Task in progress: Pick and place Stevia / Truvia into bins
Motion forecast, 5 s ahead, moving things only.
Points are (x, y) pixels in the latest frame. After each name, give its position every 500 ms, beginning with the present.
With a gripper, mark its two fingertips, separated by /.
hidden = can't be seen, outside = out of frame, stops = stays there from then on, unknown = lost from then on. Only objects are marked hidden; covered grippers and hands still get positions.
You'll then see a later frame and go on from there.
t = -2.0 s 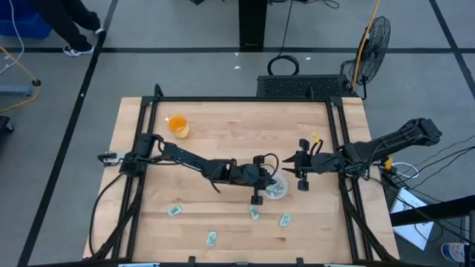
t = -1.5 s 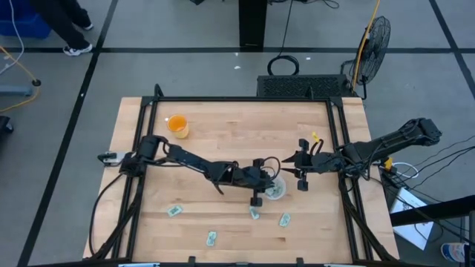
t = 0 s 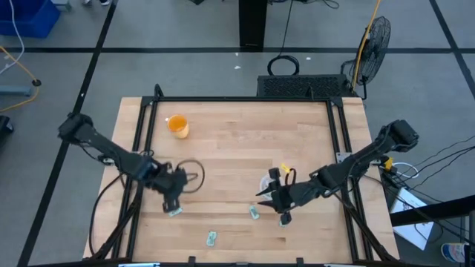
green sweetener packet: (174, 211) (174, 211) (185, 207) (212, 197) (249, 187) (268, 186) (272, 186) stops
robot's left gripper: (178, 190)/(178, 195) (177, 205)/(178, 209) (176, 205)/(176, 209) (200, 202)/(200, 202) (250, 184)/(250, 185) (272, 182)/(271, 184) (271, 178)/(271, 180) (253, 155)/(253, 158) (236, 144)/(236, 148) (234, 147)/(234, 150) (232, 146)/(233, 150)
robot's right gripper: (259, 202)/(257, 196) (257, 196)/(256, 189) (258, 195)/(257, 189) (261, 194)/(260, 187) (289, 184)/(290, 178) (300, 185)/(301, 179) (296, 193)/(297, 188) (294, 222)/(294, 218) (290, 220)/(291, 216) stops

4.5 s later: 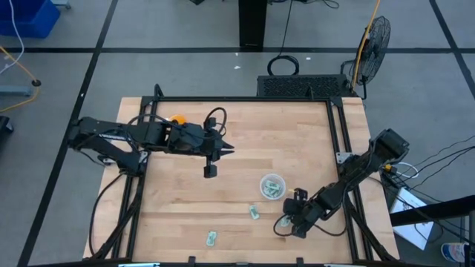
green sweetener packet: (285, 220) (283, 216) (275, 200) (270, 185) (270, 185) hidden (272, 185) hidden hidden hidden hidden
green sweetener packet: (254, 212) (254, 212) (254, 212) (254, 212) (254, 212) (254, 212) hidden hidden hidden (250, 194) hidden
robot's left gripper: (234, 147)/(234, 150) (232, 146)/(233, 150) (222, 150)/(222, 153) (219, 155)/(219, 158) (220, 160)/(220, 162) (218, 172)/(218, 175) (217, 177)/(217, 180) stops
robot's right gripper: (288, 219)/(288, 216) (289, 220)/(289, 219) (276, 184)/(276, 184) (276, 182)/(276, 182) (274, 185)/(273, 182) (264, 188)/(263, 181) (254, 210)/(252, 203) (251, 210)/(250, 204) (254, 210)/(253, 207) (247, 194)/(247, 194) (271, 181)/(271, 181)

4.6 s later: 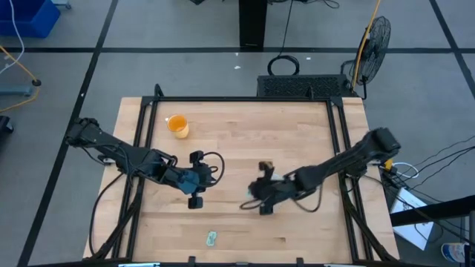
green sweetener packet: (212, 238) (212, 238) (212, 238) (212, 238) (212, 238) (212, 238) (211, 238) (211, 237) (211, 235) (213, 232) (225, 211)
robot's left gripper: (216, 180)/(216, 183) (216, 177)/(216, 180) (209, 195)/(209, 198) (210, 219)/(210, 222) (216, 235)/(215, 238) (213, 227)/(211, 235) (211, 230)/(210, 235) (211, 227)/(210, 232) (212, 226)/(211, 231) (215, 230)/(214, 235) (216, 224)/(215, 225)
robot's right gripper: (249, 188)/(249, 187) (274, 184)/(274, 184) (272, 186)/(272, 182) (259, 190)/(259, 185) stops

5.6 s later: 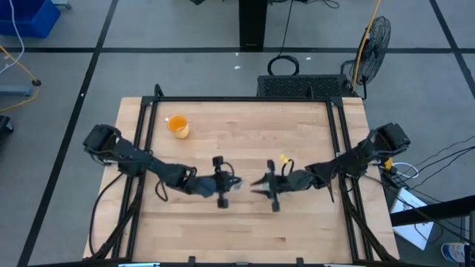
green sweetener packet: (238, 185) (246, 176) (257, 181) (273, 186) stops
robot's left gripper: (240, 180)/(240, 181) (248, 167)/(248, 169) (260, 174)/(260, 177) (276, 180)/(276, 182) (250, 153)/(251, 156) (182, 136)/(182, 138) (187, 160)/(187, 163) (187, 162)/(186, 165) (183, 162)/(182, 164) (187, 167)/(187, 169) (188, 166)/(187, 169)
robot's right gripper: (251, 192)/(251, 187) (248, 174)/(249, 169) (276, 168)/(277, 164) (282, 169)/(283, 165) (286, 167)/(287, 162) (293, 163)/(294, 159) (294, 163)/(295, 158) (301, 161)/(301, 157) stops

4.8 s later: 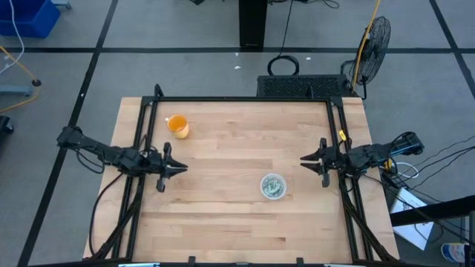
robot's right gripper: (302, 163)/(302, 159) (303, 164)/(303, 160) (302, 177)/(300, 173) stops

